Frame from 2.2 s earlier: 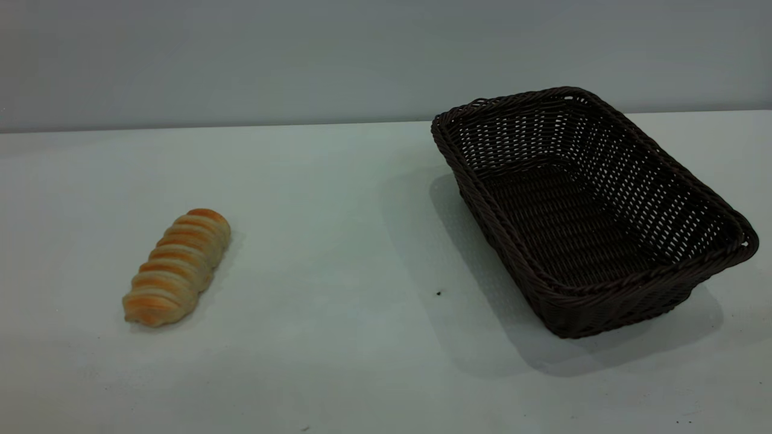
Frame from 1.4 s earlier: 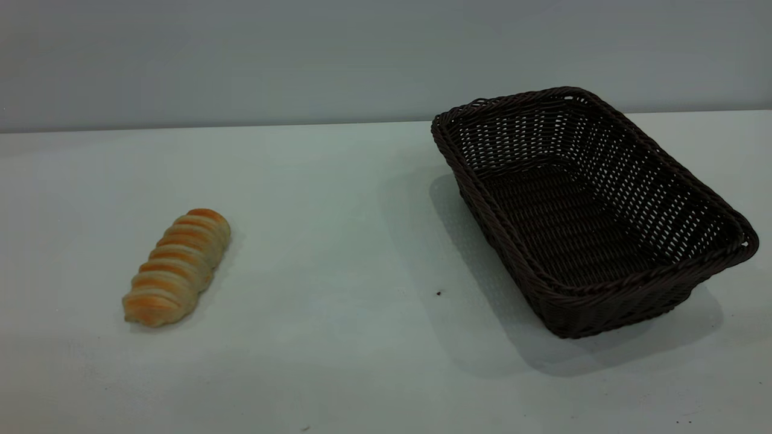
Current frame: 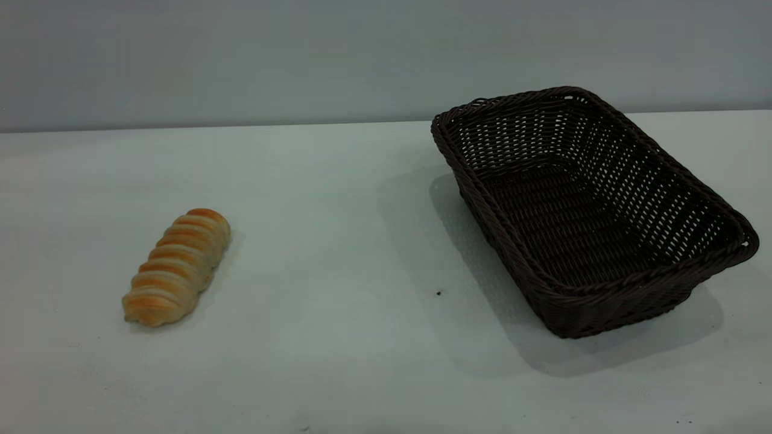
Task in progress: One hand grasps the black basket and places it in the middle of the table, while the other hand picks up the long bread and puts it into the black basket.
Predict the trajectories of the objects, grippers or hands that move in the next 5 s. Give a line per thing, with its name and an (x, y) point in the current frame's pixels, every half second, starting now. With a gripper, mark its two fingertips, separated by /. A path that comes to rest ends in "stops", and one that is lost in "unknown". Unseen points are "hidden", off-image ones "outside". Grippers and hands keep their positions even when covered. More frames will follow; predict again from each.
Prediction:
black wicker basket: (589, 211) (589, 211) (589, 211) (589, 211) (589, 212) (504, 195) (439, 213) (427, 228) (423, 234) stops
robot's left gripper: outside outside outside outside outside outside outside outside outside (71, 191)/(121, 193) (117, 219)/(162, 224)
robot's right gripper: outside (659, 219)/(717, 254) (605, 246)/(652, 298) (630, 271)/(668, 322) (659, 293)/(665, 302) (620, 237)/(627, 244) (576, 215)/(584, 219) (539, 215)/(546, 216) (544, 173)/(577, 177) outside outside

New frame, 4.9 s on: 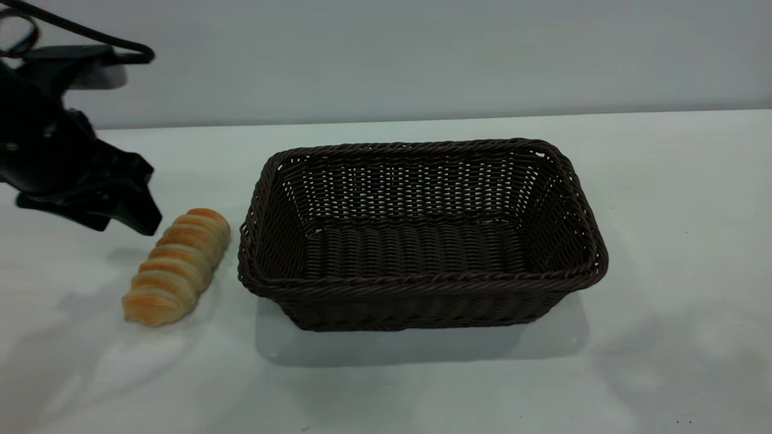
long ridged bread: (177, 268) (177, 267) (219, 258) (292, 244) (366, 229) (401, 227) (401, 236) stops
robot's left gripper: (105, 220)/(151, 225) (161, 260)/(202, 264) (178, 262)/(185, 263) (172, 130)/(178, 132) (387, 159)/(391, 164) (401, 208)/(408, 219) (395, 70)/(434, 113) outside outside outside outside

